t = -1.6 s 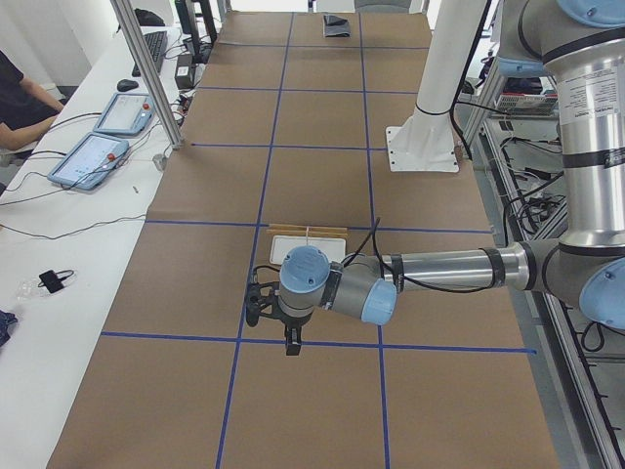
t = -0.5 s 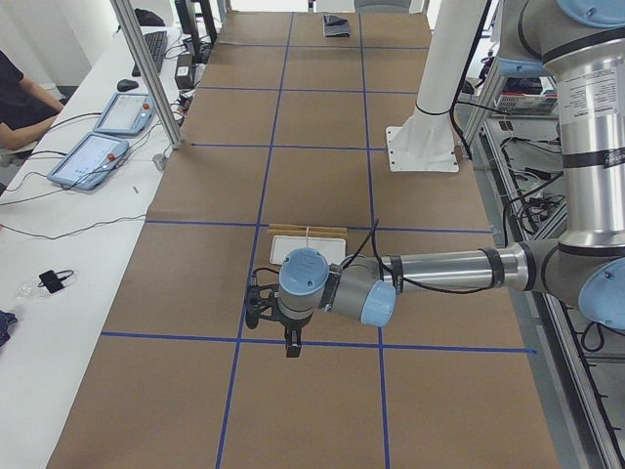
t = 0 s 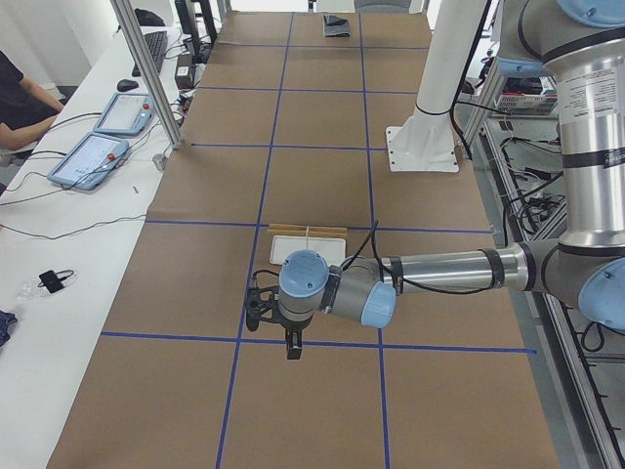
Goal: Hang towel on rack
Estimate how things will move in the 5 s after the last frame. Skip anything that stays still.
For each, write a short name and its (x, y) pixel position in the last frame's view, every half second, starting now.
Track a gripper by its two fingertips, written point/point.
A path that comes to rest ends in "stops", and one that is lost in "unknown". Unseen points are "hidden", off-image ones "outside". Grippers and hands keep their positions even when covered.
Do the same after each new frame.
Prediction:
grey and blue towel: (336, 26) (336, 26) (336, 26) (336, 26) (336, 26) (336, 26) (336, 26) (336, 26) (333, 26) (323, 24) (314, 23)
robot's left gripper: (291, 350)/(291, 314) (290, 348)/(289, 313) (286, 346)/(286, 311) (280, 347)/(282, 312) (278, 345)/(280, 309) (276, 341)/(278, 306) (273, 338)/(277, 303) (273, 337)/(276, 302) (272, 335)/(276, 300) (272, 334)/(276, 299) (263, 327)/(268, 293)
robot's right gripper: (311, 10)/(314, 4) (311, 11)/(314, 4) (308, 10)/(311, 4) (311, 11)/(313, 5) (321, 16)/(324, 8) (335, 19)/(338, 9) (341, 24)/(343, 14) (342, 25)/(344, 15) (343, 24)/(344, 21) (332, 20)/(332, 19) (314, 13)/(314, 13)

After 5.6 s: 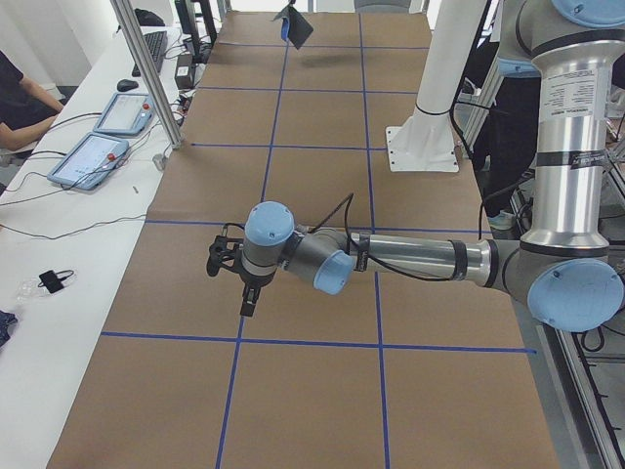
grey and blue towel: (295, 26) (295, 38) (294, 50) (295, 61) (301, 72) (311, 82) (314, 86) (315, 87) (316, 89) (310, 91) (303, 94)
robot's left gripper: (247, 309)/(256, 277) (235, 273)/(243, 245) (240, 210)/(238, 184) (261, 152)/(252, 129) (280, 123)/(268, 103) (293, 103)/(282, 82) (297, 93)/(285, 72) (303, 89)/(291, 68) (304, 84)/(297, 72) (298, 78)/(298, 78) (292, 84)/(292, 84)
robot's right gripper: (291, 13)/(291, 13) (290, 27)/(290, 26) (292, 39)/(292, 39) (291, 45)/(291, 45) (298, 57)/(298, 57) (306, 67)/(306, 67) (310, 70)/(310, 70) (311, 71)/(311, 71) (311, 71)/(311, 71) (312, 72)/(312, 72) (317, 72)/(315, 69)

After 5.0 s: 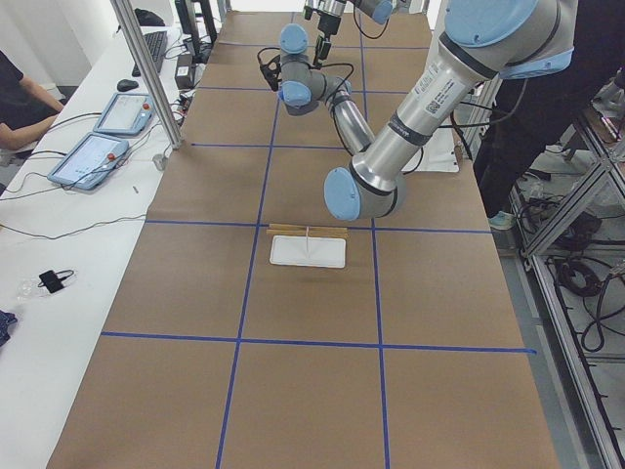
grey and blue towel: (303, 94) (299, 128) (296, 162) (292, 195) (290, 225) (288, 235) (287, 240) (288, 238) (289, 237) hidden (296, 233)
robot's left gripper: (292, 86)/(292, 85) (286, 105)/(286, 104) (290, 138)/(289, 137) (287, 180)/(287, 179) (287, 219)/(287, 218) (283, 235)/(283, 234) (283, 235)/(281, 225) (290, 237)/(283, 210) (282, 270)/(279, 242) (265, 304)/(271, 273) (263, 325)/(273, 294)
robot's right gripper: (318, 71)/(316, 68) (314, 65)/(312, 58) (303, 57)/(303, 49) (294, 51)/(295, 43) (292, 50)/(293, 43) (291, 50)/(293, 43) (290, 48)/(292, 41) (287, 40)/(290, 34) (291, 25)/(293, 17) (299, 12)/(300, 4) (301, 6)/outside

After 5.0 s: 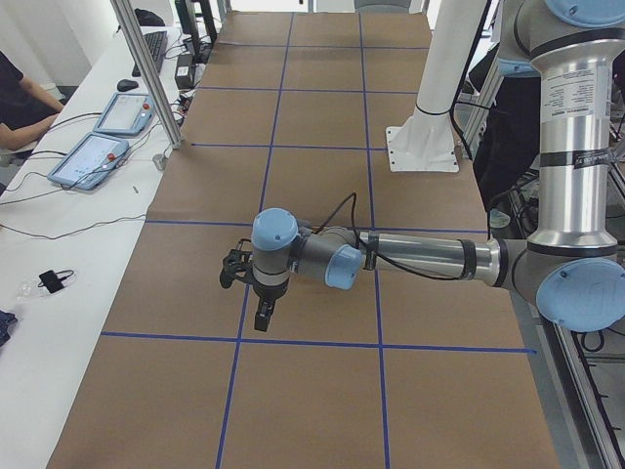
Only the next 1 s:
robot's left gripper: (264, 327)/(274, 296) (267, 342)/(274, 309) (270, 338)/(274, 304)

